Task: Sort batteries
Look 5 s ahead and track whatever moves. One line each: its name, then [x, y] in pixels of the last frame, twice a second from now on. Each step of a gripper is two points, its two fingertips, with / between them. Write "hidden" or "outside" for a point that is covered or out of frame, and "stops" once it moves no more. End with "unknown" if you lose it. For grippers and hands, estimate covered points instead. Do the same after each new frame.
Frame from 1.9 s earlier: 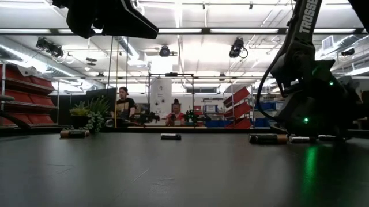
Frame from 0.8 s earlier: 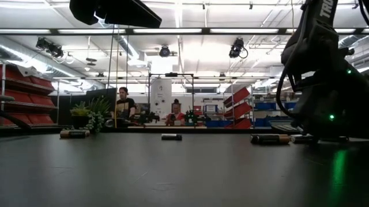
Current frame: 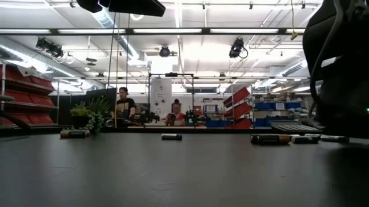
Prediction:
left gripper: [165, 9]/[162, 16] [164, 7]/[161, 15] [165, 7]/[161, 15] [165, 6]/[161, 14] [166, 3]/[163, 8] [167, 0]/[164, 2] [165, 1]/[161, 9] outside outside outside outside

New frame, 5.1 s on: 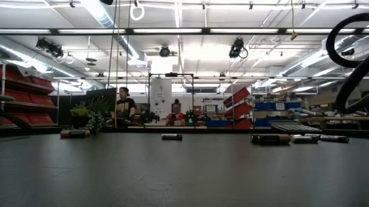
small dark battery: hidden hidden hidden hidden [368, 149] [367, 149] hidden [346, 91] hidden hidden hidden
left gripper: outside outside outside outside outside outside outside [150, 0]/[147, 4] [170, 0]/[167, 2] outside outside
right gripper: outside outside outside outside outside outside outside [323, 79]/[317, 78] [210, 13]/[210, 15] outside outside

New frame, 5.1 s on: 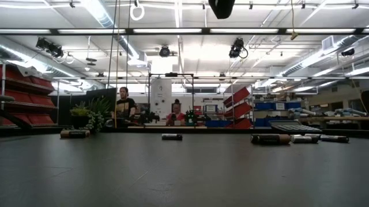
black and copper battery: [73, 134] [73, 134] [73, 134] [73, 134] [73, 134] [73, 134] [73, 134] [73, 134] [73, 134] [76, 131] [93, 117]
left gripper: outside outside outside outside [1, 72]/[8, 75] [63, 98]/[68, 105] [72, 121]/[77, 123] [74, 128]/[79, 129] [75, 132]/[79, 131] [77, 134]/[81, 132] [93, 118]/[97, 118]
right gripper: outside outside [202, 29]/[199, 55] [204, 32]/[200, 56] [207, 29]/[201, 54] [213, 18]/[204, 44] [216, 24]/[207, 45] [218, 23]/[209, 45] [216, 22]/[208, 44] stops

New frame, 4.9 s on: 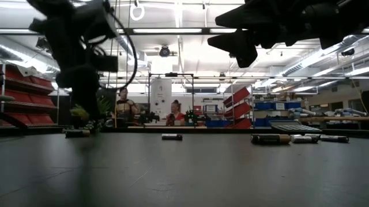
left gripper: [93, 118]/[97, 118] outside outside outside [150, 93]/[155, 90] [164, 122]/[167, 120] [173, 140]/[175, 137] outside outside outside [72, 47]/[77, 50]
right gripper: [215, 20]/[208, 41] [213, 22]/[208, 43] [216, 35]/[211, 52] [220, 49]/[215, 62] [227, 79]/[225, 86] [231, 73]/[229, 80] [233, 67]/[231, 75] [231, 60]/[230, 68] [230, 54]/[229, 62] [229, 48]/[227, 57] [231, 61]/[230, 68]

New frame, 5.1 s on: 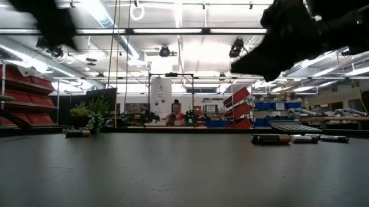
black and copper battery: [273, 139] [273, 139] [272, 139] [271, 140] [268, 137] [260, 122] [234, 87] [222, 71] [186, 72] [14, 55] hidden
left gripper: [72, 47]/[77, 50] [168, 32]/[163, 37] [172, 40]/[168, 44] [176, 48]/[173, 52] [177, 51]/[174, 56] [182, 61]/[179, 66] [209, 76]/[205, 81] [228, 70]/[223, 74] [189, 70]/[186, 73] [12, 49]/[16, 52] outside
right gripper: [231, 65]/[231, 71] [269, 105]/[265, 103] [272, 121]/[268, 116] [276, 138]/[270, 129] [274, 138]/[272, 134] [268, 124]/[266, 120] [241, 90]/[240, 85] [225, 71]/[226, 67] [222, 69]/[224, 62] [219, 76]/[220, 70] [197, 40]/[198, 39]

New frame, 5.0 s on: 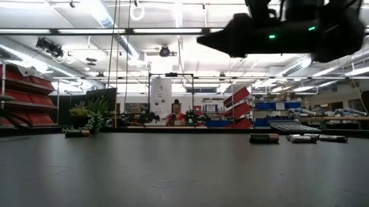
black and silver battery: [304, 139] [304, 139] [304, 139] [304, 139] [304, 139] [303, 139] [298, 137] [278, 118] [245, 64] [234, 39] [231, 36]
left gripper: outside outside outside outside [114, 32]/[112, 35] [115, 34]/[112, 37] [116, 39]/[113, 42] [137, 51]/[133, 55] [182, 49]/[176, 56] [215, 36]/[208, 47] [236, 37]/[231, 49]
right gripper: [197, 40]/[198, 39] [199, 39]/[201, 38] [193, 50]/[195, 49] [238, 92]/[236, 90] [277, 127]/[273, 123] [294, 133]/[288, 130] [298, 140]/[293, 136] [278, 120]/[274, 117] [243, 65]/[241, 63] [230, 38]/[229, 40] [225, 31]/[226, 36]

